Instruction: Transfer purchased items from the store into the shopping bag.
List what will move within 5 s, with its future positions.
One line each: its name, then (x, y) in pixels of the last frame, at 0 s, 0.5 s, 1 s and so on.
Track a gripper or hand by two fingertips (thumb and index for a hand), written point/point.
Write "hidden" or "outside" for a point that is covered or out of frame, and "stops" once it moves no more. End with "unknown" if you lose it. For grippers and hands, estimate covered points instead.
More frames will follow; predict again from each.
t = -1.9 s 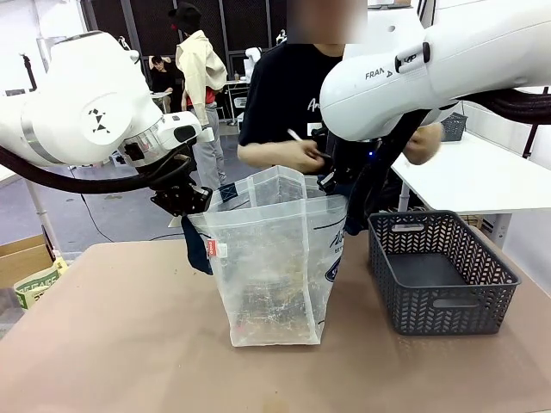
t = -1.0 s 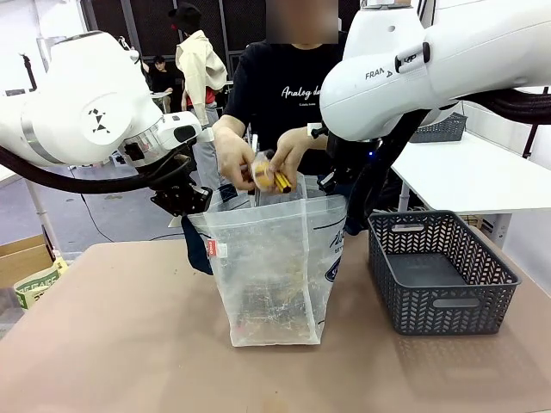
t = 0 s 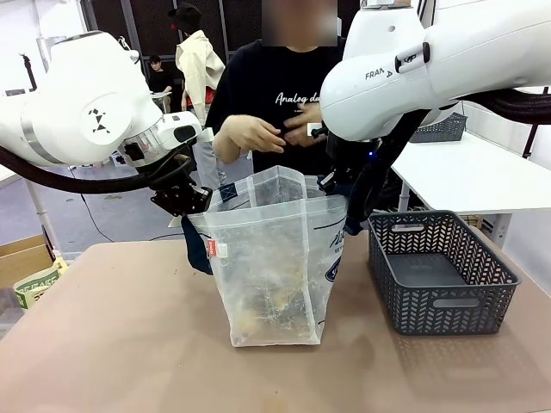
dark gray plastic basket: (440, 273) (440, 273) (440, 273) (440, 273) (434, 259) (439, 212) (456, 163) (478, 153) (492, 159) (495, 160) (496, 160)
hand on the left: (279, 132)/(285, 143) outside outside outside outside outside outside (451, 141)/(468, 153) (477, 146)/(493, 158) (472, 146)/(486, 158) (427, 137)/(430, 151)
hand on the right: (298, 107)/(285, 123) (347, 169)/(345, 182) (387, 218)/(395, 229) (383, 199)/(389, 212) (397, 199)/(401, 214) outside outside outside outside outside (413, 131)/(430, 136)
robot's left gripper: (203, 230)/(202, 230) (203, 230)/(202, 230) (203, 230)/(202, 230) (203, 230)/(202, 230) (203, 230)/(202, 230) (203, 230)/(202, 230) (210, 222)/(210, 222) (217, 217)/(216, 217) (223, 219)/(223, 219) (241, 221)/(240, 221) (257, 218)/(256, 219)
robot's right gripper: (342, 215)/(341, 215) (342, 215)/(341, 215) (342, 215)/(341, 215) (342, 215)/(341, 215) (342, 215)/(341, 215) (342, 215)/(341, 215) (334, 216)/(333, 216) (325, 215)/(324, 215) (322, 214)/(321, 214) (314, 212)/(313, 212) (298, 211)/(297, 211)

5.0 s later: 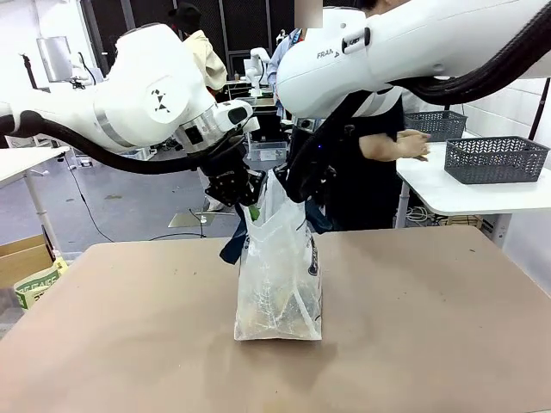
dark gray plastic basket: (433, 127) (433, 127) (433, 127) (433, 127) (433, 127) (433, 127) (435, 136) (460, 142) (466, 143) stops
hand on the left: (427, 137)/(430, 151) (406, 175)/(405, 187) (385, 213)/(381, 223) (377, 236)/(372, 246) (380, 237)/(375, 247) (378, 233)/(373, 245) (370, 232)/(364, 244) stops
hand on the right: (413, 131)/(430, 136) outside outside outside outside (417, 118)/(420, 127) (424, 128)/(426, 136) (444, 133)/(445, 141) (431, 138)/(432, 146) (410, 144)/(411, 152) (388, 151)/(390, 157)
robot's left gripper: (257, 218)/(256, 219) (259, 218)/(258, 218) (261, 221)/(260, 221) (270, 221)/(269, 221) (272, 222)/(271, 222) (280, 221)/(268, 222) (285, 220)/(266, 221) (296, 210)/(263, 213) (300, 209)/(268, 213) (303, 203)/(271, 207) (306, 199)/(275, 202)

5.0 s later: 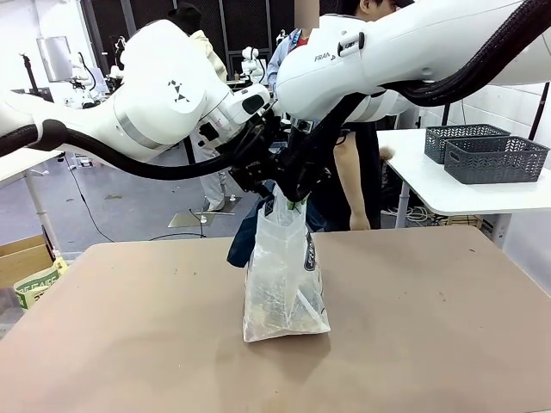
robot's left gripper: (306, 199)/(275, 202) (309, 199)/(278, 203) (304, 214)/(273, 216) (296, 222)/(272, 222) (289, 224)/(280, 223) (281, 223)/(280, 223) stops
robot's right gripper: (292, 209)/(290, 209) (292, 210)/(290, 210) (291, 210)/(290, 210) (292, 211)/(290, 210) (292, 211)/(290, 211) (290, 210)/(289, 210) (288, 207)/(284, 207) (300, 199)/(280, 198) (331, 192)/(298, 193) (372, 196)/(360, 209) (378, 161)/(371, 183)

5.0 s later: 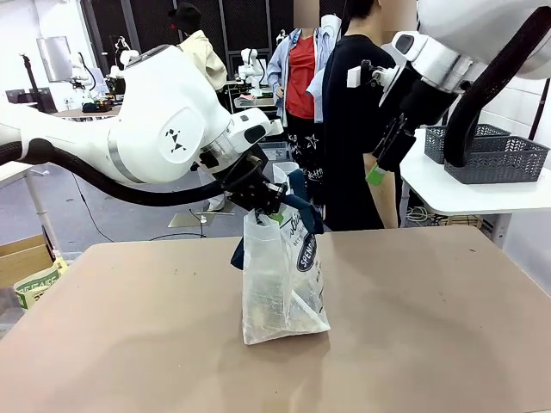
translucent shopping bag with navy handles: (282, 261) (282, 261) (272, 255) (239, 251) (196, 251) (153, 251) (120, 252) (76, 230) (39, 202) (41, 203) (45, 191)
tape roll with yellow core: (257, 319) (257, 319) (249, 314) (223, 315) hidden hidden hidden hidden hidden hidden hidden
robot's left gripper: (280, 223)/(280, 223) (280, 223)/(280, 223) (270, 213)/(269, 213) (231, 193)/(230, 193) (143, 190)/(142, 190) (121, 180)/(120, 180) (121, 188)/(120, 188) (81, 175)/(80, 175) (7, 138)/(7, 138) (14, 143)/(13, 143) (32, 142)/(32, 142)

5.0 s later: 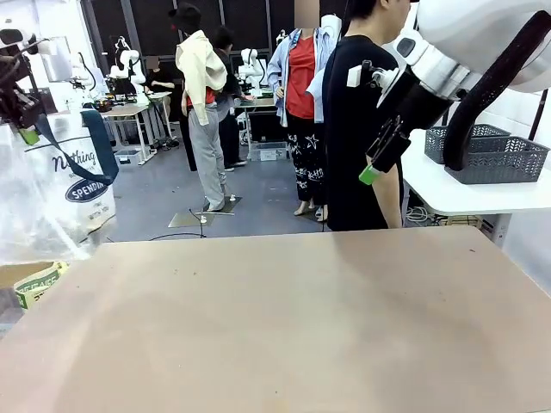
translucent shopping bag with navy handles: (45, 191) (52, 201) (55, 221) (58, 234) (61, 239) (63, 243) (65, 252) stops
robot's left gripper: (32, 142)/(32, 142) (28, 154)/(27, 153) (32, 175)/(31, 175) (44, 198)/(43, 197) (46, 205)/(45, 205) (46, 204)/(46, 204) (51, 203)/(43, 200) (57, 189)/(36, 180) (60, 182)/(32, 169) (62, 186)/(34, 173) (73, 191)/(58, 176)

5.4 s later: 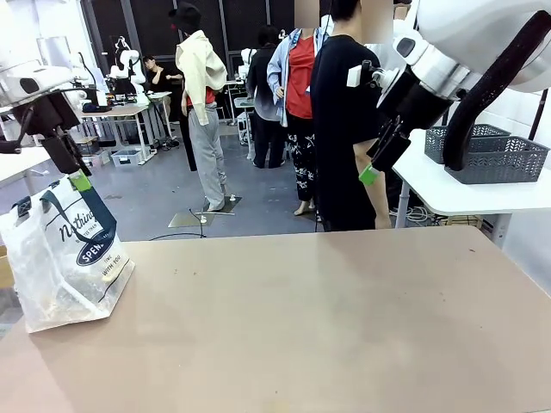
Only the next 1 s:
robot's left gripper: (85, 190)/(88, 178) (90, 176)/(104, 160) (104, 186)/(115, 166)

